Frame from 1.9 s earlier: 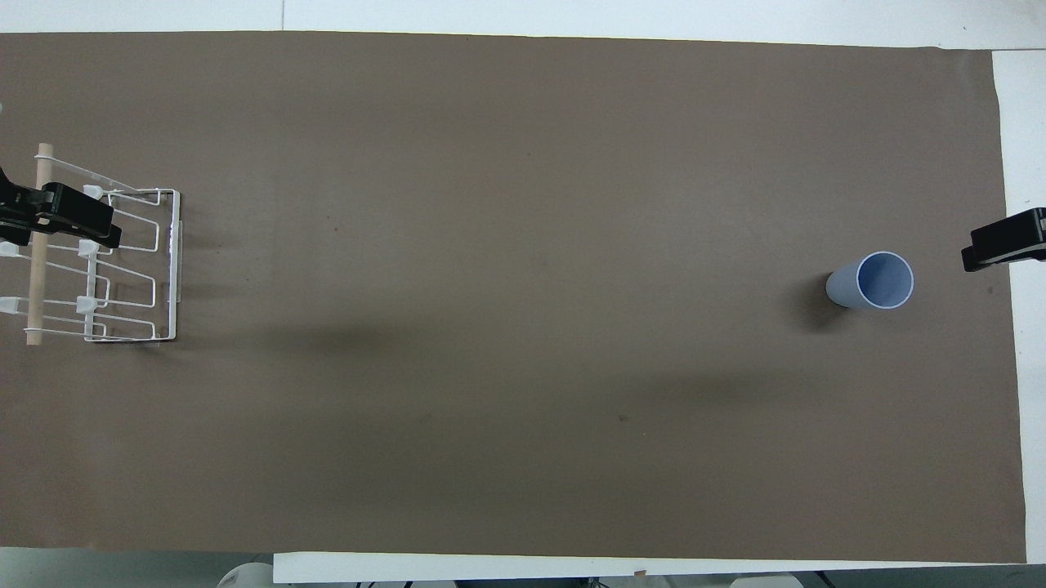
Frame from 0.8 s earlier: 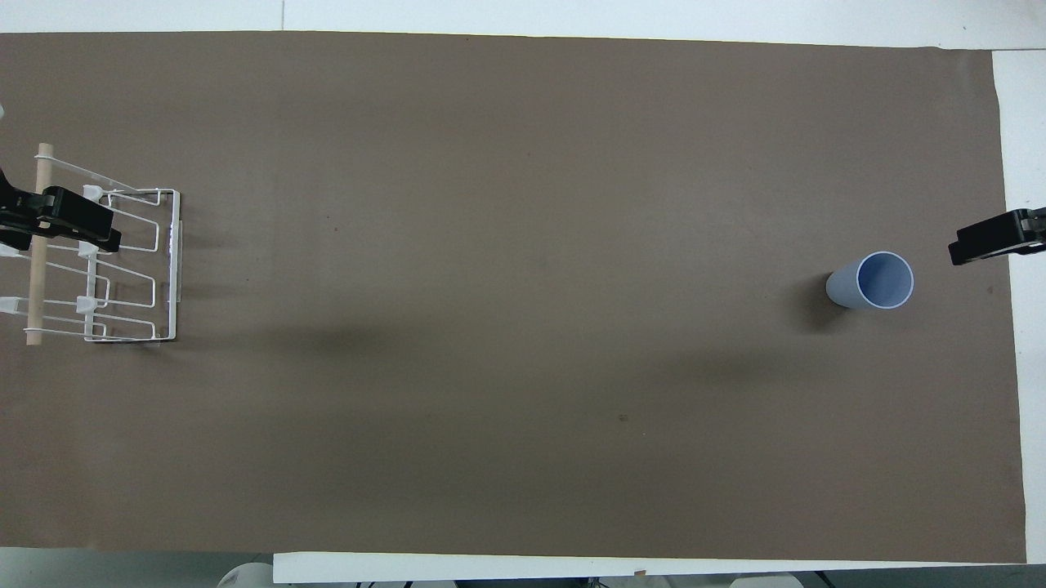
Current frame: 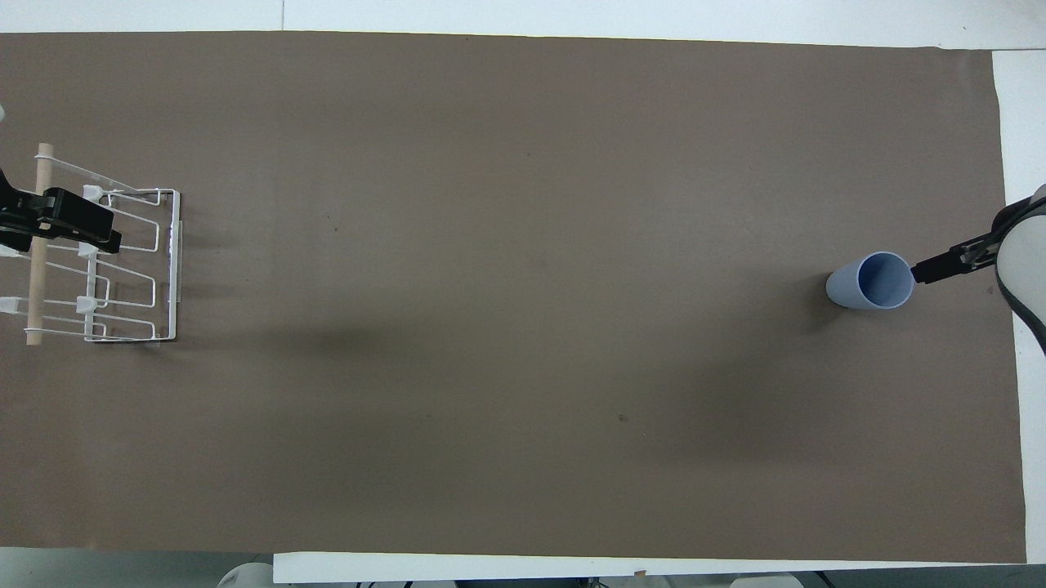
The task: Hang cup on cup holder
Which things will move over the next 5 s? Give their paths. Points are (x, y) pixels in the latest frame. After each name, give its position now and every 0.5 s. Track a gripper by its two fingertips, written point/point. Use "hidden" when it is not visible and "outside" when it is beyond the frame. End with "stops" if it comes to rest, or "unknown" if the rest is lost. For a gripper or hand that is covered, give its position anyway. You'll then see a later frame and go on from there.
blue plastic cup: (871, 281) (871, 281) (871, 281) (866, 280) (769, 256) (613, 257) (494, 266) (425, 275) (409, 278) (414, 282) (369, 284)
robot's left gripper: (111, 243)/(27, 242) (111, 243)/(27, 242) (112, 246)/(29, 246) (126, 246)/(41, 251) (178, 234)/(103, 267) (271, 205)/(229, 284) (296, 185)/(293, 271) (352, 211)/(352, 292) (410, 252)/(407, 329) (418, 262)/(415, 325) (365, 255)/(359, 318)
robot's right gripper: (980, 252)/(920, 274) (937, 265)/(883, 282) (903, 277)/(870, 287) (885, 280)/(882, 281) (792, 258)/(790, 258) (629, 268)/(627, 267) (491, 285)/(488, 284) (448, 301)/(446, 299) (437, 299)/(435, 298) (449, 298)/(428, 283) (595, 235)/(544, 195)

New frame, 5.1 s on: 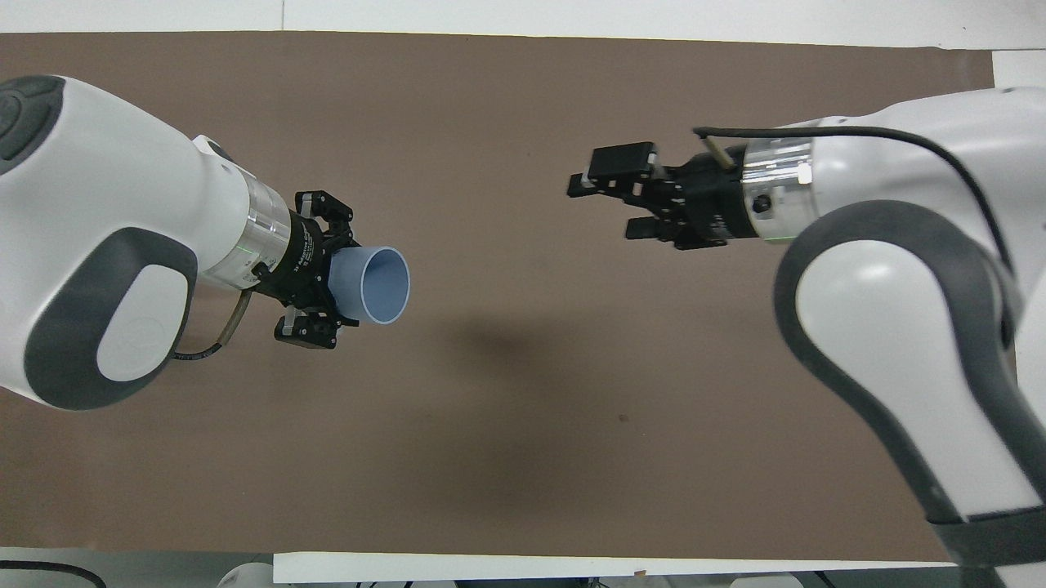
blue plastic cup: (363, 284) (312, 301) hidden (70, 130) (42, 164) (46, 182) (45, 176) (61, 180) (98, 194) (125, 202) (129, 204)
robot's left gripper: (356, 255)/(348, 318) (271, 257)/(249, 315) (149, 152)/(116, 210) (58, 106)/(31, 163) (25, 145)/(9, 204) (46, 168)/(33, 225) (38, 155)/(26, 212) (48, 156)/(36, 212) (87, 158)/(69, 219) (58, 136)/(45, 204) (14, 126)/(2, 200)
robot's right gripper: (625, 230)/(574, 191) (901, 235)/(825, 215) outside/(968, 248) outside/(960, 262) outside/(960, 265) outside/(959, 268) outside/(969, 270) outside/(969, 270) outside/(961, 270) stops

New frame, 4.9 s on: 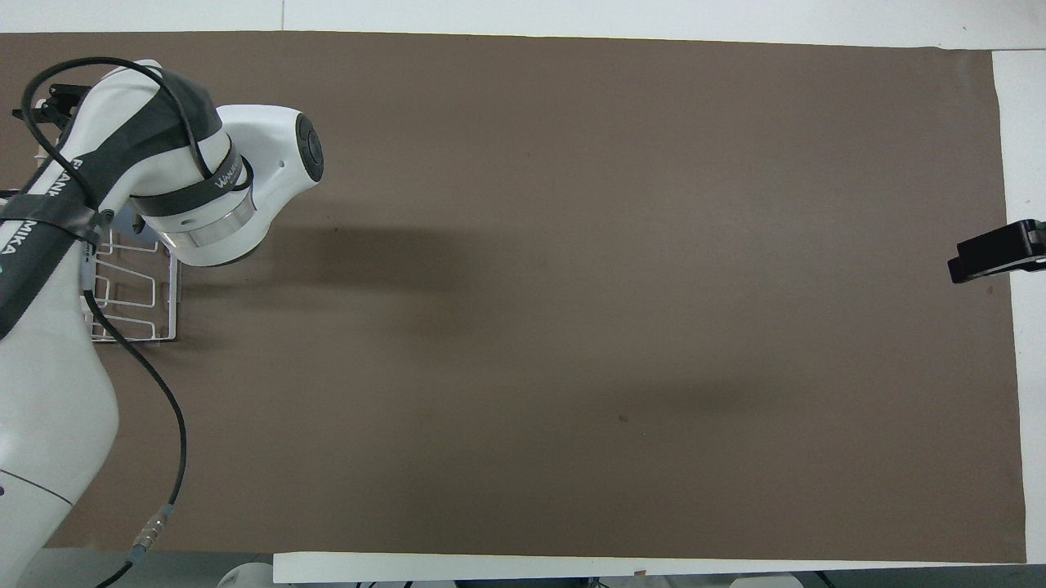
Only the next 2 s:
robot's left gripper: (15, 122)/(3, 195) outside (83, 215)/(17, 266) (122, 242)/(40, 272) (113, 258)/(25, 256)

